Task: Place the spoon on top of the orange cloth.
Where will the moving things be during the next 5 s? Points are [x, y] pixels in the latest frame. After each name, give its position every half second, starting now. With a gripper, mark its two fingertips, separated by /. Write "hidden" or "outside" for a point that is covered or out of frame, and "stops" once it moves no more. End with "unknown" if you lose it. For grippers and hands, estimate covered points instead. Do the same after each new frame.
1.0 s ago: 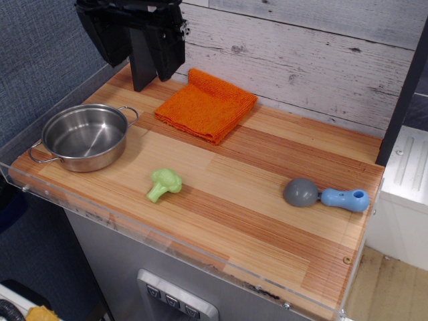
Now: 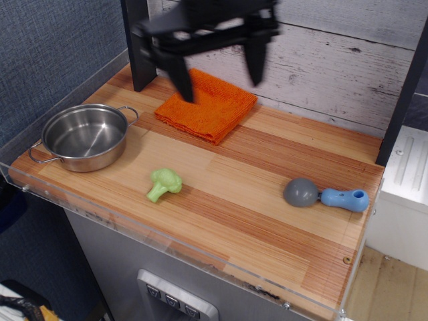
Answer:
gray spoon with blue handle: [325, 196] [325, 196] [325, 196] [327, 197] [331, 195] [329, 196] [320, 198] [307, 145] [278, 102] [225, 81] [197, 43]
black robot gripper: [189, 102]/[257, 85] [301, 149]/[345, 112] [330, 187]/[364, 148] [327, 214]/[358, 176] [334, 231]/[362, 195] [345, 227]/[361, 204] [338, 227]/[354, 207] [319, 175]/[344, 157] [284, 137]/[316, 120] [228, 116]/[260, 100] [201, 74]/[227, 60]

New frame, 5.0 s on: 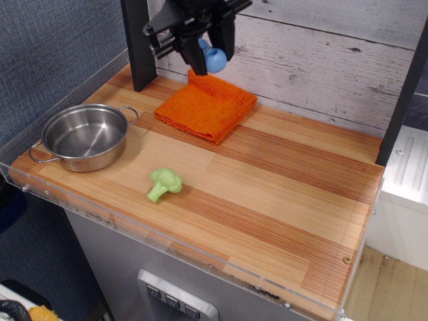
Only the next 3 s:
gray spoon with blue handle: [197, 43] [198, 65] [193, 78] [190, 99] [185, 113] stops
black robot gripper: [201, 74]/[227, 60] [203, 93]/[226, 80] [199, 104]/[219, 92] [197, 120]/[217, 107] [187, 130]/[215, 110] [187, 123]/[218, 100] [191, 92]/[230, 66]

